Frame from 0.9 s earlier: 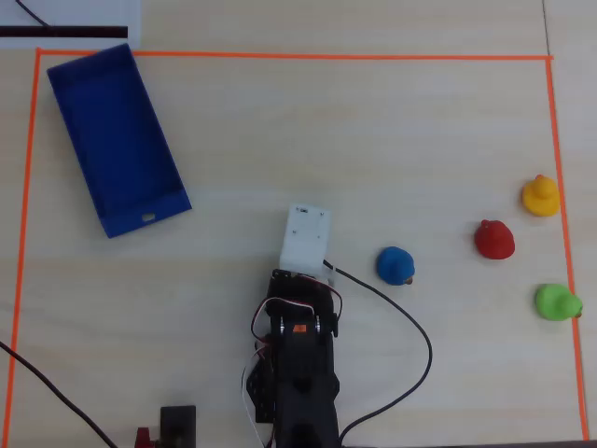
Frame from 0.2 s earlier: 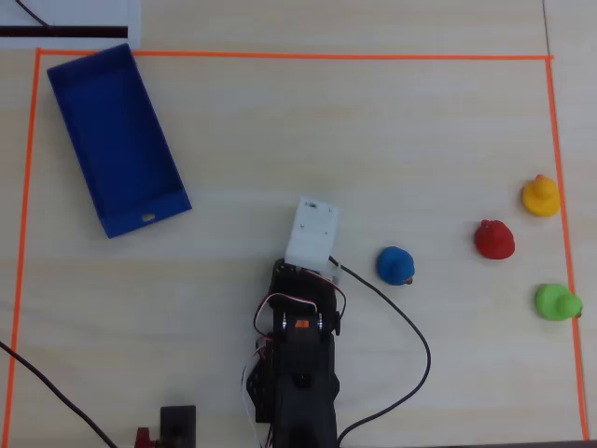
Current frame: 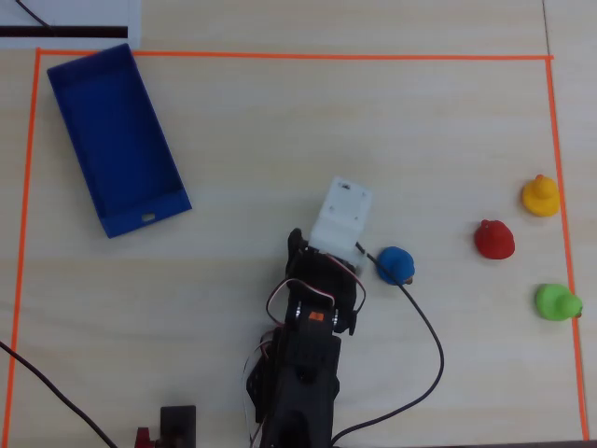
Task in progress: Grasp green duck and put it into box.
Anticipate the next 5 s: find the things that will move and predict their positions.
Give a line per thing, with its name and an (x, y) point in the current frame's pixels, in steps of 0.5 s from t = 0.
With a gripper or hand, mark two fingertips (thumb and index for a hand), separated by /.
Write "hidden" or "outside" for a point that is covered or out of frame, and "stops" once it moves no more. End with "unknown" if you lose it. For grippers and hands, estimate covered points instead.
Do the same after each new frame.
green rubber duck: (558, 302) (558, 302) (558, 302) hidden (558, 302) (558, 302) (558, 302) (557, 303) (554, 308) (539, 280) (431, 238)
human hand: outside outside outside (2, 390)/(11, 408) (5, 402)/(17, 421) (8, 412)/(23, 432) (9, 410)/(26, 430) (9, 402)/(23, 421) (9, 390)/(22, 409) outside outside
gripper: (325, 244)/(304, 234) (516, 188)/(490, 146) outside/(592, 184) outside outside outside outside/(595, 285) (579, 332)/(572, 289) (570, 325)/(566, 295) (564, 308)/(563, 301) (468, 191)/(465, 185)

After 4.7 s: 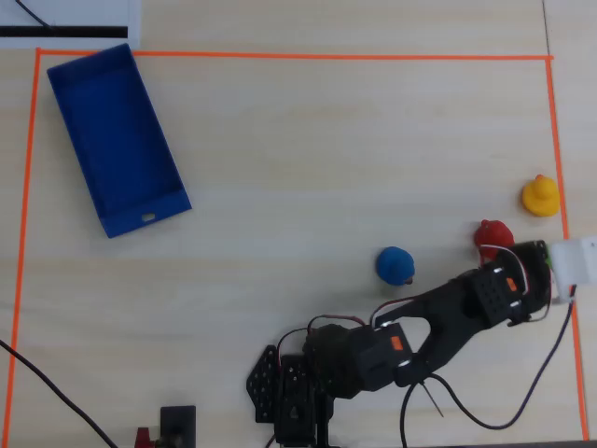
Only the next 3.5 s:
green rubber duck: (533, 265) (363, 220) (194, 175) (136, 149) (114, 150) stops
gripper: (548, 268)/(547, 262) (375, 180)/(372, 175) (202, 174)/(197, 171) (121, 150)/(116, 147) (116, 141)/(89, 128) (189, 142)/(189, 142) (269, 225)/(269, 225) (283, 277)/(283, 277)

